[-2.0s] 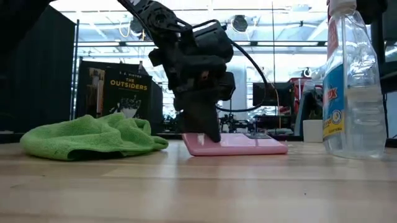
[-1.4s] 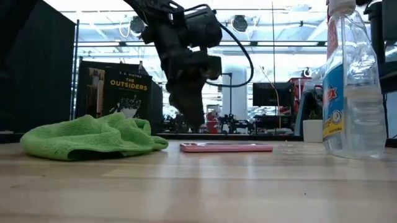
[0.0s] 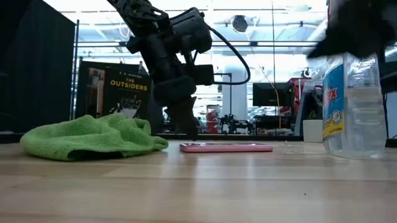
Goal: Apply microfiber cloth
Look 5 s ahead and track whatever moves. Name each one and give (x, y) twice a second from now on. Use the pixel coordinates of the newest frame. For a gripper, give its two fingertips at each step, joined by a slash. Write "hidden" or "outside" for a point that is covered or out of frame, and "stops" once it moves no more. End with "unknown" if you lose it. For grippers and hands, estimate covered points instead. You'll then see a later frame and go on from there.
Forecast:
pink smartphone: (226, 147) (226, 147) (226, 147) (216, 150) (231, 152) (238, 153) (238, 153) (238, 153) (238, 153) (237, 153) (228, 153)
green microfiber cloth: (94, 138) (94, 138) (94, 138) (94, 138) (94, 138) (94, 138) (96, 139) (113, 129) (150, 99) (166, 115) (160, 122)
Windex spray bottle: (352, 85) (345, 85) (341, 85) stops
left gripper: (196, 139)/(193, 138) (205, 138)/(202, 136) (201, 144)/(197, 142) (198, 147)/(194, 145) (194, 116)/(192, 114) (146, 102)/(147, 100) (108, 119)/(114, 117) (115, 120)/(123, 117) (149, 78)/(156, 75) (172, 103)/(178, 99) (167, 111)/(174, 107)
right gripper: (308, 57)/(316, 50) (341, 122)/(328, 114) (264, 138)/(258, 127) (251, 155)/(247, 151) (255, 135)/(251, 130) (262, 117)/(252, 110) (265, 110)/(252, 103) (268, 113)/(257, 106) (273, 118)/(266, 110) (284, 151)/(276, 138) (271, 151)/(263, 140)

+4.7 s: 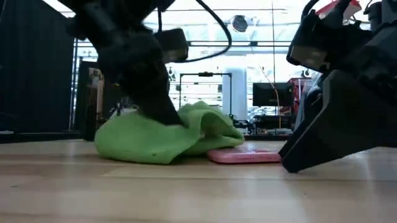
pink smartphone: (236, 153) (222, 153) (211, 153) (211, 153) (212, 153) (217, 153) (221, 153) (223, 154) (214, 153) (198, 152) (198, 152)
green microfiber cloth: (167, 134) (155, 113) (149, 103) (179, 125) (214, 138) (221, 138) (228, 138) (236, 138) (227, 151) (149, 120) (157, 126)
left gripper: (179, 130)/(185, 127) (160, 98)/(167, 94) (148, 81)/(156, 76) (177, 111)/(184, 107) (210, 131)/(216, 127) (214, 131)/(220, 127) (218, 131)/(224, 126) (222, 130)/(228, 126) (199, 145)/(211, 139) (138, 102)/(148, 97) (147, 116)/(157, 111)
right gripper: (290, 172)/(280, 155) (258, 138)/(252, 129) (231, 117)/(228, 114) (225, 136)/(222, 133) (221, 144)/(218, 142) stops

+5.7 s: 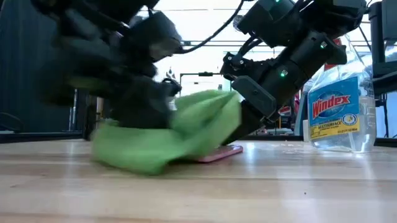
green microfiber cloth: (167, 134) (186, 125) (200, 127) (195, 132) (114, 131) (68, 133) (67, 127) (66, 129) stops
left gripper: (160, 136)/(170, 131) (189, 122)/(195, 119) (211, 132)/(216, 128) (185, 142)/(190, 139) (118, 133)/(123, 130) (75, 135)/(82, 133) (93, 111)/(106, 108) (129, 121)/(139, 117) (163, 136)/(168, 133) (189, 144)/(195, 140) (189, 148)/(196, 144)
right gripper: (221, 145)/(218, 142) (221, 145)/(218, 142) (228, 145)/(225, 142) (223, 145)/(219, 142) (222, 145)/(218, 142) (225, 145)/(221, 142) (226, 83)/(223, 78) (242, 87)/(232, 79) (251, 113)/(236, 100) (245, 143)/(229, 123) (241, 155)/(226, 133)

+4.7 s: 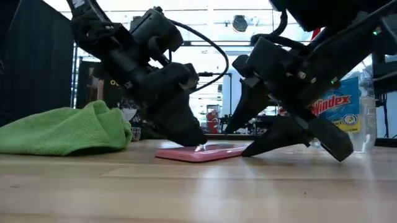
pink smartphone: (204, 152) (203, 152) (205, 153) (221, 146) (226, 112) (231, 99) (236, 103) (232, 110) (224, 121) (216, 132) (213, 138)
left gripper: (200, 147)/(205, 143) (183, 149)/(191, 145) (174, 151)/(184, 146) (195, 151)/(203, 145) (191, 138)/(198, 132) (192, 85)/(169, 85) (210, 67)/(166, 73) (213, 88)/(174, 95) (205, 110)/(173, 114) (196, 132)/(171, 134) (192, 142)/(171, 144)
right gripper: (243, 155)/(226, 132) (240, 155)/(226, 133) (240, 154)/(227, 135) (239, 152)/(226, 134) (235, 129)/(234, 117) (242, 115)/(247, 104) (246, 115)/(251, 103) (243, 109)/(246, 99) (237, 100)/(237, 93) (231, 92)/(229, 87) (229, 89)/(225, 85)

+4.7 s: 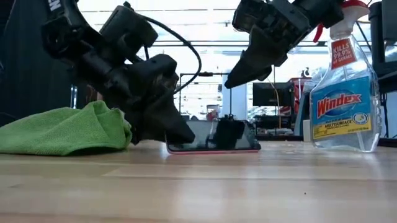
pink smartphone: (213, 137) (213, 138) (205, 140) (202, 141) (201, 143) (200, 145) (200, 147) (200, 148) (197, 148) (185, 148) (184, 148)
green microfiber cloth: (65, 131) (65, 131) (65, 131) (65, 131) (65, 132) (63, 133) (62, 134) (71, 125) (98, 106) (163, 88) (167, 98)
left gripper: (193, 141)/(171, 142) (192, 143)/(171, 145) (180, 143)/(166, 144) (175, 143)/(161, 145) (151, 141)/(142, 142) (114, 138)/(114, 136) (77, 135)/(86, 131) (70, 123)/(80, 118) (98, 104)/(105, 101) (171, 89)/(176, 85) (174, 98)/(179, 95)
right gripper: (228, 88)/(225, 84) (229, 89)/(226, 85) (231, 92)/(228, 88) (231, 92)/(228, 89) (233, 99)/(229, 95) (236, 109)/(231, 106) (238, 120)/(233, 117) (246, 132)/(239, 128) (251, 145)/(243, 138) (238, 150)/(231, 144) (222, 146)/(217, 141)

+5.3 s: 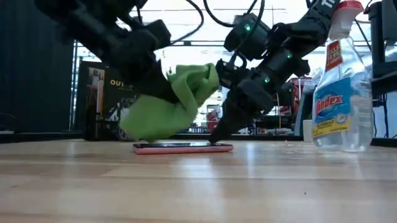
pink smartphone: (183, 148) (171, 149) (125, 152) (124, 151) (123, 151) (123, 151) (123, 151) (123, 151) (137, 150) (169, 149) (176, 149)
green microfiber cloth: (169, 104) (163, 127) (104, 126) (112, 89) (117, 59) (116, 64) (106, 91) (46, 112) (51, 129) (99, 129) (133, 81)
left gripper: (176, 104)/(181, 100) (169, 135)/(175, 132) (97, 131)/(104, 128) (109, 92)/(116, 88) (119, 61)/(125, 57) (118, 66)/(124, 61) (103, 89)/(110, 85) (25, 100)/(33, 96) (25, 122)/(35, 118) (92, 131)/(101, 127) (134, 81)/(141, 77)
right gripper: (213, 143)/(209, 140) (211, 145)/(207, 142) (215, 150)/(211, 147) (193, 134)/(189, 130) (171, 126)/(167, 122) (162, 145)/(156, 140) (182, 147)/(177, 144) (184, 147)/(180, 144) (195, 148)/(190, 145) (203, 127)/(199, 124) (201, 140)/(197, 136)

